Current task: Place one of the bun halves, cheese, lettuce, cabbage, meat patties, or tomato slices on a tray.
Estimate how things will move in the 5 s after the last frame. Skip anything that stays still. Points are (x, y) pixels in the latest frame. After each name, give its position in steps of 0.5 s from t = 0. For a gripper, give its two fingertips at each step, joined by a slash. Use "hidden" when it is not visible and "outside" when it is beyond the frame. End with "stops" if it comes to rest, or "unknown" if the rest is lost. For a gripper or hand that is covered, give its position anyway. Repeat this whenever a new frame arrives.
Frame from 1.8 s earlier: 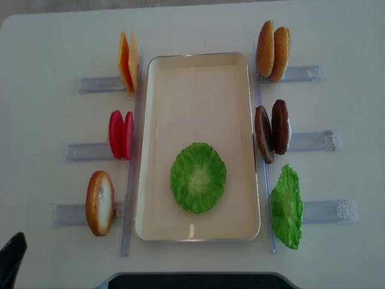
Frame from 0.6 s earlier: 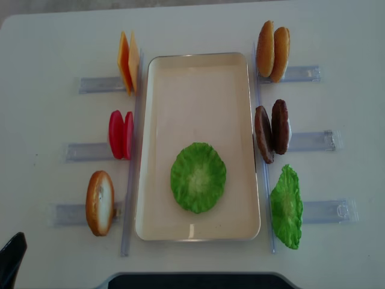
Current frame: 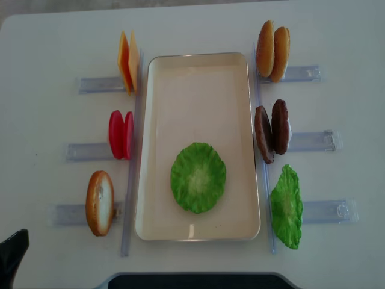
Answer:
robot's left gripper: outside/(29, 224) outside/(6, 200) outside/(14, 171) outside/(19, 122) outside/(32, 109) (13, 113)/(57, 107) (61, 120)/(103, 111) (94, 137)/(132, 126) (110, 127)/(146, 116) (114, 133)/(150, 123) (116, 138)/(151, 129)

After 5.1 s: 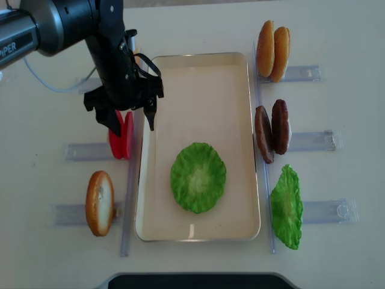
red tomato slice: (128, 135) (128, 135) (128, 135) (128, 135) (128, 135) (127, 135) (126, 126) (119, 102) (115, 107) (100, 142) (101, 157)
robot's left gripper: (116, 138)/(151, 129) (112, 138)/(146, 131) (117, 137)/(141, 132) (117, 137)/(140, 133) (113, 138)/(136, 134) (118, 136)/(127, 135) (118, 135)/(122, 135) (108, 101)/(112, 100) (109, 103)/(113, 102) (88, 144)/(92, 143) (82, 170)/(86, 169)

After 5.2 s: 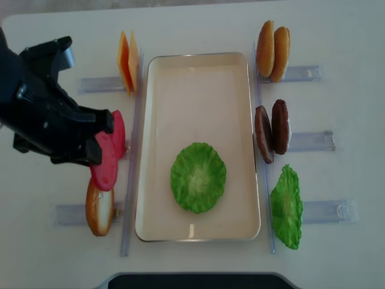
red tomato slice: (103, 160) (166, 160) (196, 158) (202, 157) (201, 156) (198, 157) (202, 156) (211, 171) (212, 168) (207, 167) (207, 166)
robot's left gripper: (95, 162)/(99, 161) (165, 155)/(169, 154) (205, 148)/(208, 147) (208, 149)/(210, 147) (198, 156)/(201, 154) (200, 152)/(203, 151) (207, 149)/(210, 148) (219, 162)/(222, 160) (221, 158)/(224, 157) (213, 161)/(216, 159) (213, 159)/(216, 158)

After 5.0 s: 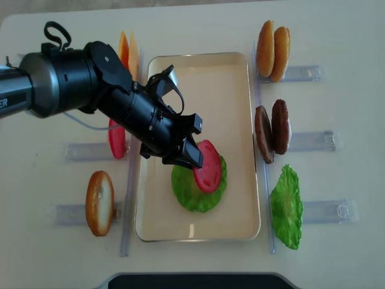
red tomato slice: (207, 166) (205, 168) (202, 171) (199, 175) stops
robot's left gripper: (213, 159)/(216, 158) (208, 163)/(214, 161) (201, 166)/(220, 158) (187, 176)/(213, 167) (188, 161)/(215, 153) (151, 75)/(185, 73) (94, 43)/(132, 42) (25, 39)/(64, 37) (13, 29)/(52, 29) outside/(4, 13) outside

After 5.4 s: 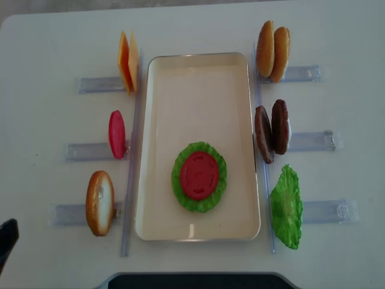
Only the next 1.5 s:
robot's left gripper: outside/(21, 208) outside/(39, 227) outside/(36, 225) outside/(36, 225)

